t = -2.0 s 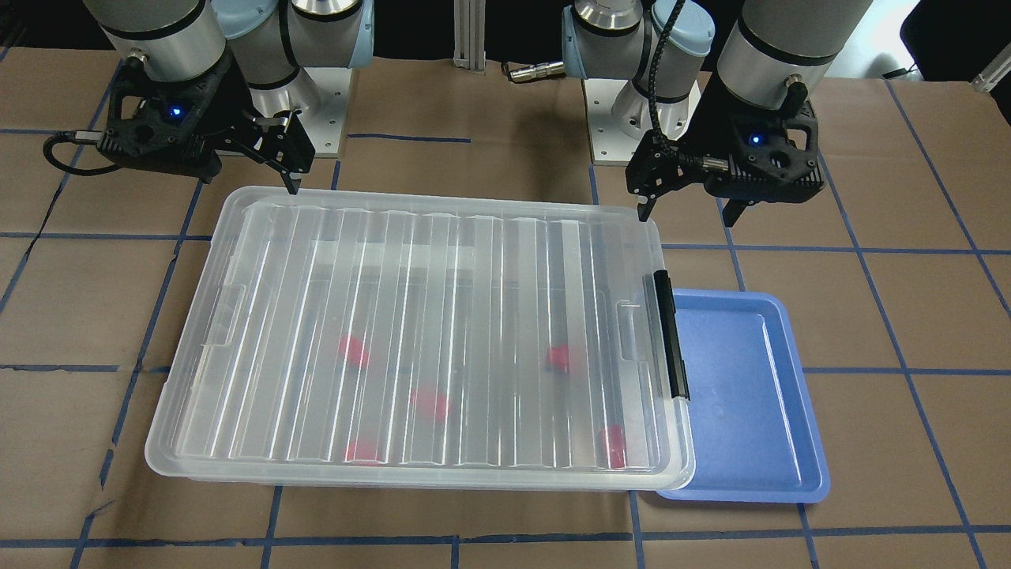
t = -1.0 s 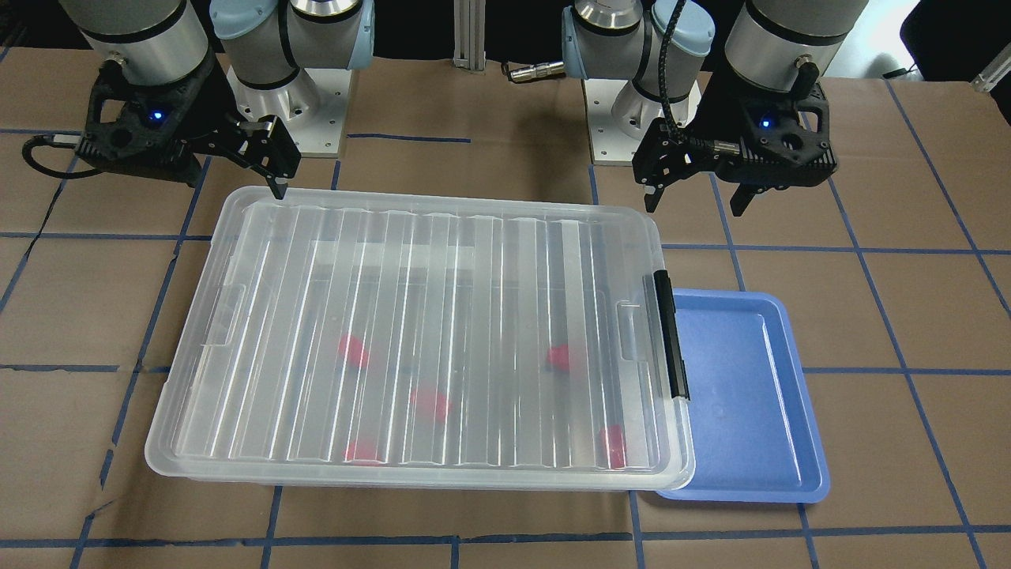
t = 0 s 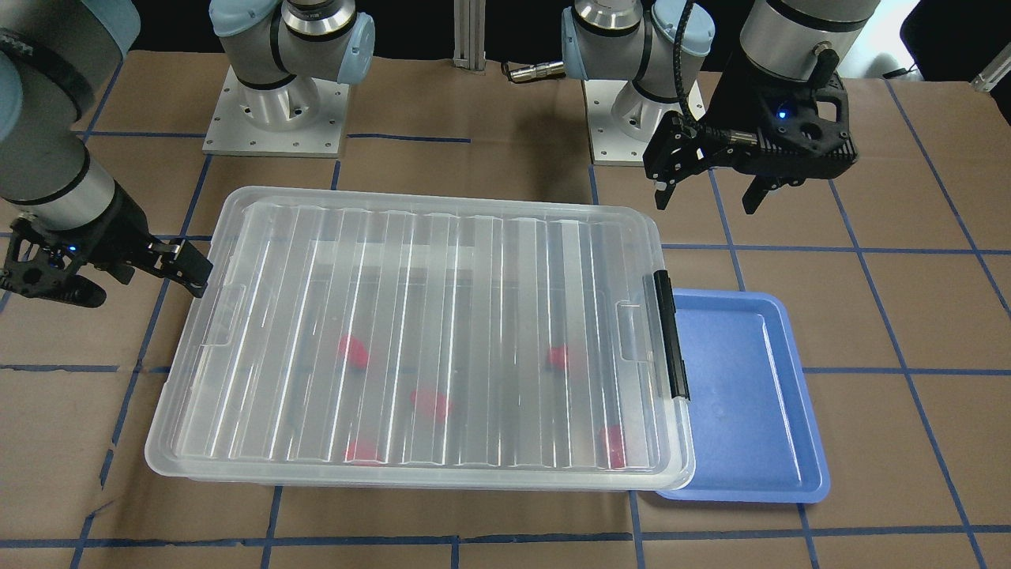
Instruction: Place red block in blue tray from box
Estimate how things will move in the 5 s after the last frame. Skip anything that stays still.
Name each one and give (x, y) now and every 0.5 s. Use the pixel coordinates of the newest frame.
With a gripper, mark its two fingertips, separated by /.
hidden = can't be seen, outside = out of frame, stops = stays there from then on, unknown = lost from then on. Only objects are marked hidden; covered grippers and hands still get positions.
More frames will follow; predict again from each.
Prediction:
clear plastic box lid: (430, 332) (429, 332) (428, 332) (379, 330) (337, 328) (298, 326) (260, 325) (237, 323) (226, 323) stops
robot's left gripper: (743, 208)/(663, 204) (746, 211)/(667, 207) (746, 205)/(667, 202) (757, 195)/(676, 192) (764, 187)/(681, 184) (748, 195)/(667, 188) (729, 217)/(654, 190) (701, 240)/(646, 191) (660, 268)/(627, 212) (625, 308)/(608, 254) (594, 332)/(585, 280)
robot's right gripper: (199, 287)/(131, 274) (219, 289)/(155, 278) (214, 287)/(146, 283) (173, 291)/(102, 290) (129, 289)/(59, 286) (89, 287)/(18, 284) (48, 286)/outside (16, 283)/outside (10, 278)/outside (22, 264)/outside (89, 239)/(12, 224)

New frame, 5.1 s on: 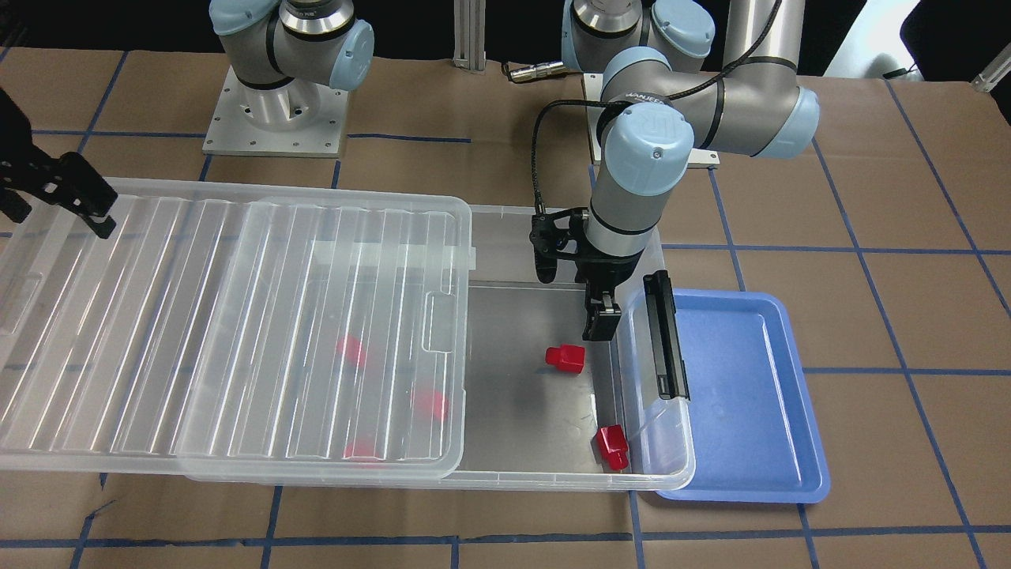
red block: (564, 359) (564, 359) (564, 359) (567, 350) (576, 320) (596, 300) (649, 310) (701, 321) (741, 333) (735, 352) (730, 368)
robot's left gripper: (590, 335)/(582, 282) (572, 350)/(567, 299) (566, 369)/(563, 320) (565, 368)/(564, 337) (569, 350)/(568, 331) (599, 289)/(596, 269) (673, 268)/(666, 248) (739, 303)/(732, 282) (744, 345)/(738, 325) (733, 372)/(728, 353) (740, 383)/(727, 340)
robot's right gripper: (108, 233)/(29, 218) (247, 209)/(165, 195) (290, 208)/(210, 197) (293, 210)/(213, 200) (292, 210)/(212, 200) (292, 210)/(213, 200) (273, 217)/(191, 209) (128, 240)/(49, 231) outside outside outside

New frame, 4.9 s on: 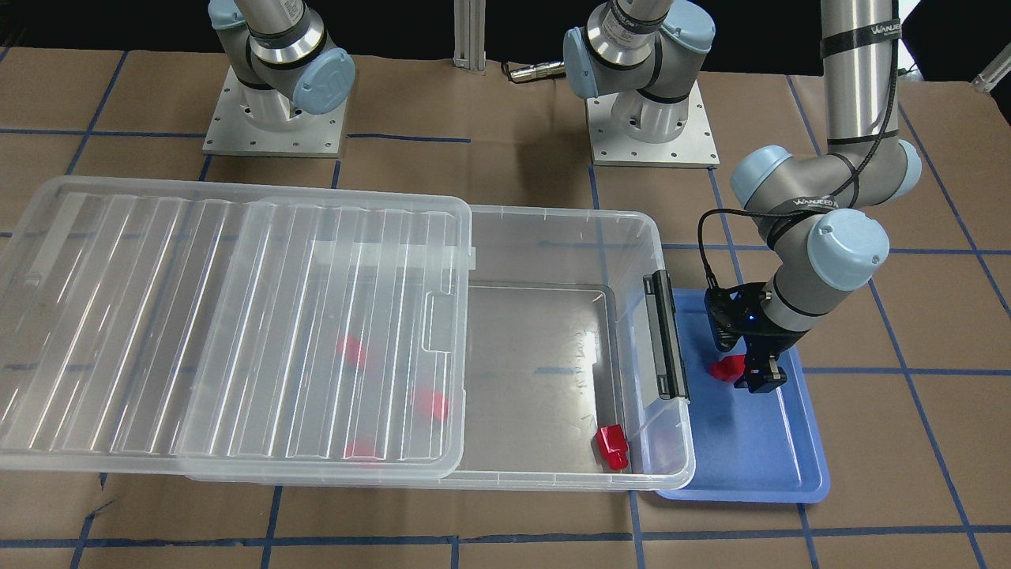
clear plastic box lid: (224, 322) (235, 324) (246, 325) (260, 328) (276, 330) (292, 333) (304, 335) (313, 336) (333, 339) (354, 341) (377, 344)
robot's left gripper: (737, 382)/(727, 345) (750, 358)/(728, 304) (722, 284)/(692, 226) (694, 227)/(646, 174) (700, 219)/(632, 184) (718, 224)/(641, 202) (728, 215)/(648, 200) (730, 202)/(651, 201) (730, 179)/(654, 182) stops
robot's right gripper: outside outside (18, 266)/outside (36, 261)/outside (53, 267)/outside (67, 271)/(2, 262) (80, 274)/(14, 267) (89, 275)/(22, 270) (111, 279)/(42, 276) (130, 281)/(60, 282) (155, 284)/(86, 287)

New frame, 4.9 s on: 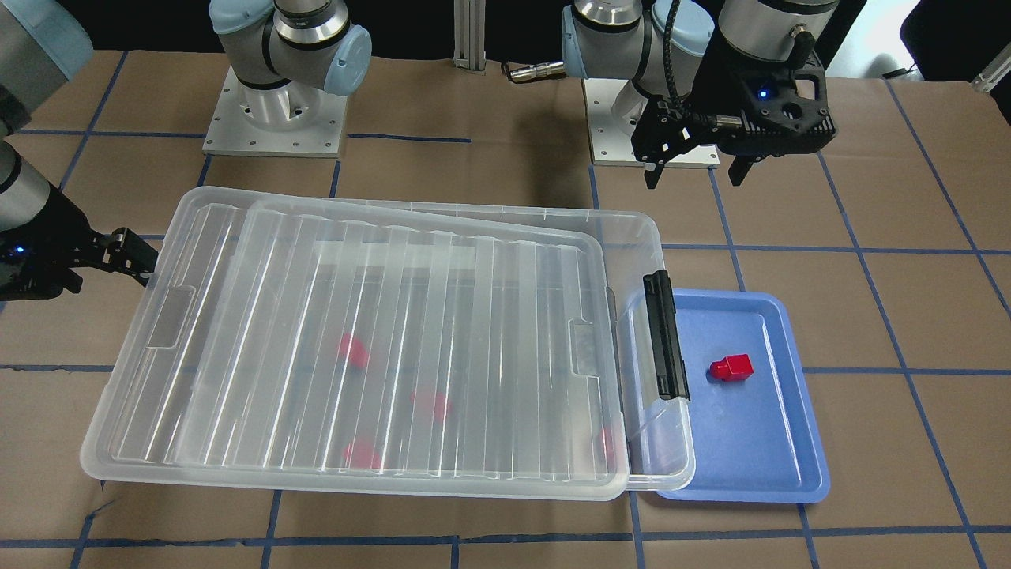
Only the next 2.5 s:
clear plastic box lid: (371, 343) (404, 346) (411, 348) stops
robot's right gripper: (151, 283)/(82, 286) (183, 287)/(115, 291) (195, 288)/(126, 293) (168, 289)/(93, 293) (181, 262)/(99, 262) (269, 220)/(186, 212)

